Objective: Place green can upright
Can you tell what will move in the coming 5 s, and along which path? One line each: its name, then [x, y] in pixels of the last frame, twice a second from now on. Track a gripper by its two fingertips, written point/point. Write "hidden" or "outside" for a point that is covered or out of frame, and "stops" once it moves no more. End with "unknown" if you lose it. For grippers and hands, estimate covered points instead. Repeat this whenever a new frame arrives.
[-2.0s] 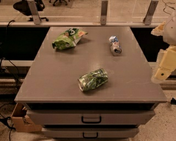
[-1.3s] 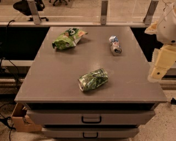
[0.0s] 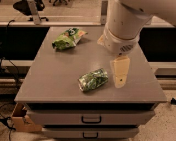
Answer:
green soda can: [93, 80] [93, 80] [93, 80] [93, 79] [94, 78] [94, 76] [97, 70] [101, 64] [104, 58] [104, 55] [104, 53]
robot gripper: [119, 86]/[98, 42] [104, 88]/[84, 48] [98, 93]/[82, 56] [96, 94]/[83, 63] [96, 90]/[86, 66] [96, 86]/[89, 70] [99, 80]/[95, 66] [101, 74]/[99, 60] [103, 67]/[103, 54] [101, 63]/[102, 52] [99, 60]/[102, 49]

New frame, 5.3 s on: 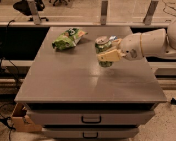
green soda can: [104, 51] [102, 55] [100, 58] [98, 60] [96, 61] [95, 62] [94, 63] [93, 64] stops
robot gripper: [98, 57]/[102, 48] [95, 60]/[100, 51] [92, 63]/[98, 54] [90, 65]/[96, 56] [88, 66]/[95, 57] [87, 66]/[94, 57] [86, 68]/[94, 56] [84, 71]/[95, 55] [82, 74]/[95, 53] [90, 73]/[102, 50] [97, 73]/[109, 47]

